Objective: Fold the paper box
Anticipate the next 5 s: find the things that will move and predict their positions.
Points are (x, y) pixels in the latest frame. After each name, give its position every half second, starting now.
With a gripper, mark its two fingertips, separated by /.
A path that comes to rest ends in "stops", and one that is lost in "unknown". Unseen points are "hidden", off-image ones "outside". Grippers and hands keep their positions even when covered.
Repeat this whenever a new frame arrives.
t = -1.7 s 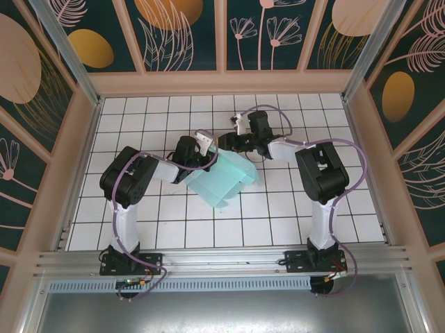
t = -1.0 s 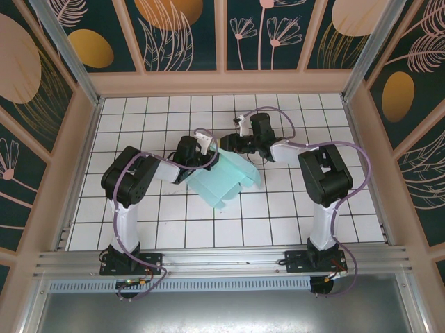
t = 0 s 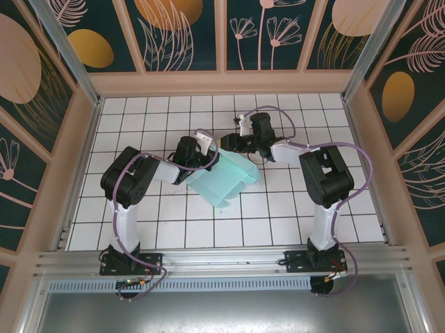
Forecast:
light blue paper box: (220, 173) (222, 164) (223, 152) (220, 136) (222, 138) (222, 139) (222, 142) (220, 142) (215, 142) stops
robot's left gripper: (217, 153)/(219, 153) (217, 154)/(218, 154) (210, 137)/(211, 137) (210, 125)/(210, 125) (212, 126)/(212, 126) (209, 128)/(210, 128) (206, 130)/(207, 130) (203, 131)/(204, 131) (194, 134)/(195, 134) (192, 131)/(193, 130) (192, 131)/(193, 131)
robot's right gripper: (220, 144)/(225, 145) (227, 142)/(235, 143) (265, 129)/(271, 132) (253, 134)/(257, 136) (238, 127)/(241, 129) (236, 130)/(237, 131) (238, 134)/(239, 135) (241, 131)/(246, 135) (242, 113)/(250, 115) (214, 115)/(223, 116) (214, 115)/(217, 115)

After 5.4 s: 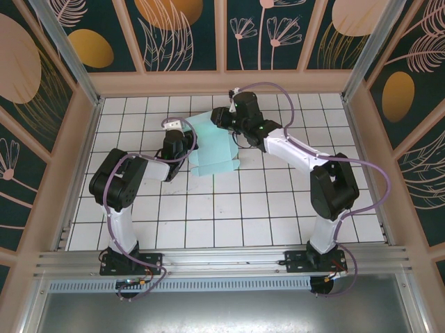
robot's right gripper: (213, 114)/(218, 116) (214, 115)/(219, 117) (214, 117)/(218, 118) (213, 117)/(218, 118) (237, 108)/(244, 110) (257, 111)/(263, 112) (237, 122)/(242, 121) (228, 128)/(234, 125) (225, 129)/(231, 126) (224, 126)/(228, 123) (225, 123)/(228, 121)

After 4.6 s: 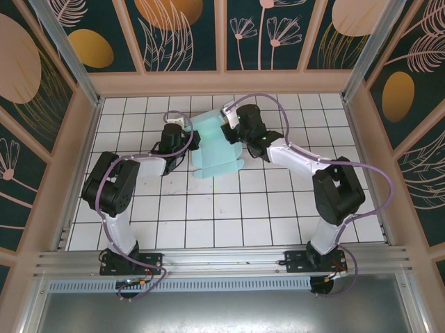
light blue paper box: (216, 142) (216, 142) (216, 140) (216, 139) (216, 138) (216, 138) (217, 140) (218, 139) (214, 144) (200, 164) (191, 177)
robot's left gripper: (197, 134)/(197, 134) (196, 135)/(197, 134) (196, 135)/(197, 134) (196, 134)/(197, 134) (196, 132)/(197, 132) (197, 132)/(198, 132) (198, 131)/(199, 131) (203, 127)/(203, 126) (201, 127)/(202, 127) (188, 153)/(188, 153) (173, 169)/(180, 172)
robot's right gripper: (225, 126)/(228, 123) (225, 122)/(228, 121) (224, 119)/(228, 117) (223, 117)/(227, 114) (225, 113)/(226, 112) (225, 111)/(226, 111) (221, 115)/(228, 110) (218, 124)/(238, 112) (241, 119)/(260, 113) (248, 123)/(267, 119) (249, 124)/(268, 120)

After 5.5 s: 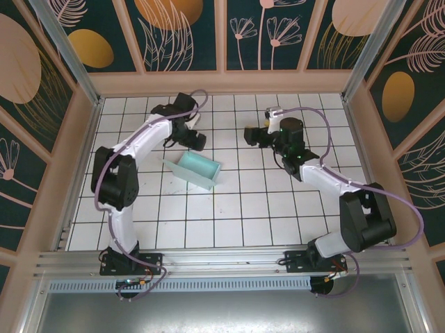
light blue paper box: (195, 171) (195, 171) (195, 171) (196, 169) (214, 160) (229, 160) (235, 160) (235, 158) stops
robot's left gripper: (177, 139)/(198, 146) (147, 135)/(173, 134) (127, 175)/(148, 165) (157, 176)/(174, 169) (181, 149)/(196, 146) (221, 141)/(234, 141) (208, 133)/(228, 137) (189, 127)/(211, 138) (180, 137)/(202, 149) (182, 140)/(202, 151) (183, 142)/(202, 153)
robot's right gripper: (247, 128)/(265, 124) (224, 138)/(241, 132) (216, 143)/(233, 136) (222, 142)/(238, 137) (245, 137)/(263, 135) (262, 138)/(281, 137) (264, 135)/(282, 130) (261, 143)/(271, 126) (259, 143)/(264, 129) (255, 139)/(257, 130) (256, 138)/(256, 138)

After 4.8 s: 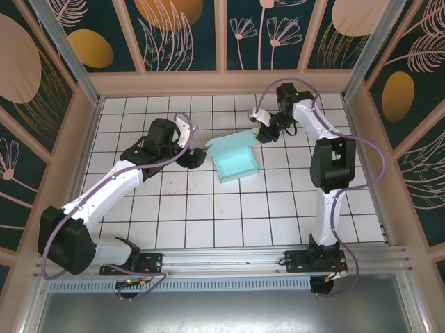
light blue paper box: (234, 156) (233, 156) (232, 155) (231, 153) (230, 151) (229, 145) (229, 133) (229, 128) (232, 131) (232, 136) (231, 140)
robot's left gripper: (183, 142)/(202, 153) (185, 143)/(205, 155) (195, 132)/(210, 144) (200, 143)/(205, 148) (205, 146)/(205, 146) (204, 136)/(204, 136) (208, 126)/(208, 126) (210, 120)/(210, 120) (213, 124)/(213, 124) (214, 128)/(214, 128) (213, 133)/(213, 133)
robot's right gripper: (255, 139)/(256, 137) (254, 139)/(254, 139) (255, 142)/(255, 141) (255, 141)/(255, 141) (254, 141)/(255, 141) (251, 136)/(251, 136) (250, 124)/(250, 124) (248, 119)/(249, 119) (250, 124)/(250, 124) (251, 130)/(251, 130) (250, 136)/(250, 136)

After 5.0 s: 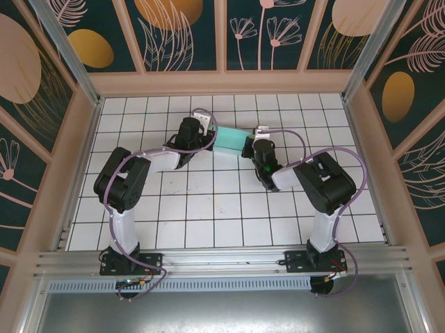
robot's left gripper: (213, 133)/(213, 133) (211, 137)/(211, 137) (209, 143)/(209, 143) (207, 142)/(207, 142) (207, 141)/(207, 141) (207, 140)/(207, 140) (207, 140)/(207, 140) (205, 142)/(209, 143) (193, 151)/(212, 159) (184, 123)/(204, 125) (196, 140)/(212, 139)
robot's right gripper: (250, 136)/(250, 136) (249, 140)/(249, 140) (247, 145)/(247, 145) (240, 144)/(247, 143) (239, 153)/(253, 151) (245, 152)/(260, 148) (234, 119)/(250, 118) (229, 129)/(245, 128) (230, 131)/(246, 130) (232, 139)/(248, 137) (232, 143)/(248, 141)

